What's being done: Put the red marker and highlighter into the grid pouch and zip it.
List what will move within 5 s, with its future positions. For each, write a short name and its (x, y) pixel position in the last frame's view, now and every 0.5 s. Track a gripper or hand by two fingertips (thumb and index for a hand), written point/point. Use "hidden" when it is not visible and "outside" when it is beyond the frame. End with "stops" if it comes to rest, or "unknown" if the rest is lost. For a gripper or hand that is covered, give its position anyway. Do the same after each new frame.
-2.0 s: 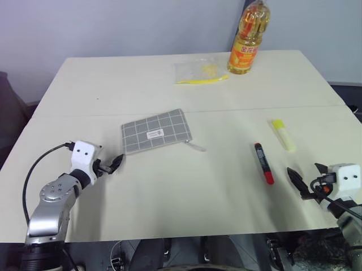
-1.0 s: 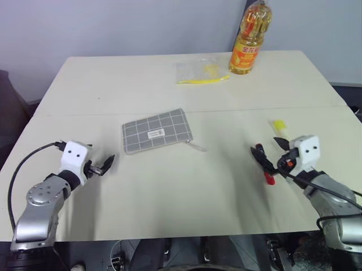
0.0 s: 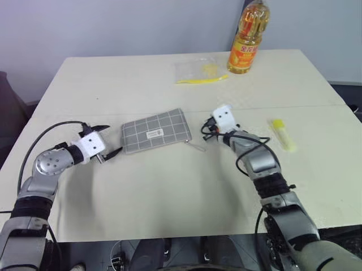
gray grid zipper pouch: (156, 132) (154, 132) (151, 131) (149, 131) (161, 129) (168, 144) (168, 147) (171, 146) (171, 151) (171, 152) (166, 136)
yellow highlighter: (284, 135) (283, 134) (282, 134) (281, 133) (279, 132) stops
left gripper: (110, 126)/(123, 147) (120, 130)/(126, 148) (127, 135)/(128, 146) (134, 140)/(131, 145) (144, 139)/(142, 143) (149, 152)/(148, 162) (137, 147)/(136, 169) (147, 143)/(143, 164) (157, 151)/(149, 174) (162, 155)/(153, 175) (155, 147)/(152, 154)
right gripper: (206, 124)/(222, 119) (195, 125)/(208, 118) (189, 128)/(201, 120) (184, 130)/(193, 122) (204, 119)/(217, 114) (210, 125)/(224, 119) (209, 133)/(220, 125) (202, 137)/(213, 127) (199, 134)/(209, 125) (195, 132)/(206, 124) (206, 128)/(220, 121)

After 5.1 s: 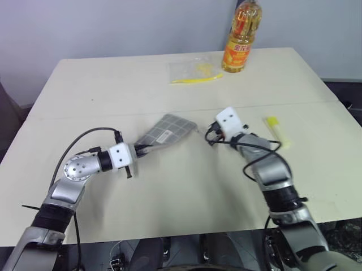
gray grid zipper pouch: (165, 133) (181, 127) (193, 130) (195, 129) (204, 127) (208, 129) (213, 130) (217, 131) (215, 131) (216, 133) (218, 142)
black marker with red cap: hidden (257, 159) (259, 160) (259, 161) (263, 163) (263, 163) (263, 163) (264, 159) (262, 150) (256, 146) (248, 153)
left gripper: (153, 145)/(152, 150) (161, 136)/(167, 139) (169, 137)/(176, 141) (174, 137)/(179, 141) (188, 136)/(189, 140) (191, 137)/(192, 142) (195, 139)/(195, 143) (197, 139)/(195, 144) (194, 138)/(193, 143) (194, 139)/(194, 144) (197, 146)/(194, 151)
right gripper: (209, 128)/(223, 121) (218, 132)/(235, 119) (217, 130)/(229, 122) (212, 134)/(217, 131) (195, 149)/(199, 146) (222, 152)/(234, 145) (249, 156)/(268, 145) (259, 165)/(271, 159) (263, 157)/(270, 152) (259, 154)/(265, 148) (253, 158)/(257, 152)

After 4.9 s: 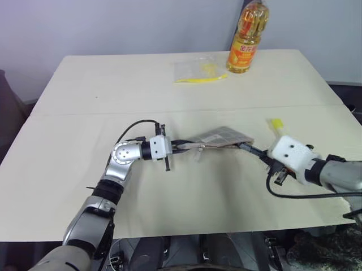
gray grid zipper pouch: (218, 139) (220, 149) (219, 137) (214, 125) (214, 126) (216, 127) (218, 131) (222, 147) (229, 129) (239, 115) (237, 121)
black marker with red cap: (253, 151) (231, 156) (226, 141) hidden hidden (223, 129) hidden (223, 159) (229, 132) (240, 115) (242, 116)
yellow highlighter: (283, 134) (283, 135) (284, 135) (284, 134) (285, 136) (266, 136) (257, 144) (243, 158) hidden hidden hidden
left gripper: (196, 142)/(193, 147) (201, 154)/(196, 159) (199, 141)/(196, 146) (196, 134)/(196, 139) (193, 135)/(194, 140) (196, 133)/(197, 137) (197, 134)/(197, 138) (203, 153)/(198, 158) (205, 136)/(207, 141) (216, 123)/(221, 126) (213, 127)/(217, 131)
right gripper: (259, 157)/(264, 151) (238, 160)/(244, 151) (256, 154)/(274, 132) (281, 141)/(296, 133) (282, 143)/(292, 141) (267, 146)/(278, 139) (261, 154)/(269, 145) (245, 163)/(251, 151) (246, 148)/(259, 131) (222, 139)/(239, 129) (234, 131)/(241, 128)
human hand: outside outside outside outside outside outside (336, 93)/(329, 85) outside outside (348, 105)/(339, 95) outside

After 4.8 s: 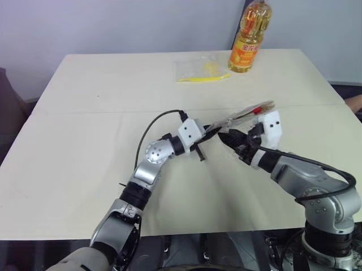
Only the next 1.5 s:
gray grid zipper pouch: (241, 116) (231, 127) (211, 137) (197, 143)
left gripper: (218, 124)/(222, 127) (206, 132)/(209, 137) (185, 137)/(189, 153) (161, 140)/(169, 161)
right gripper: (218, 133)/(228, 130) (257, 128)/(261, 125) (257, 145)/(271, 134) (260, 152)/(280, 136)

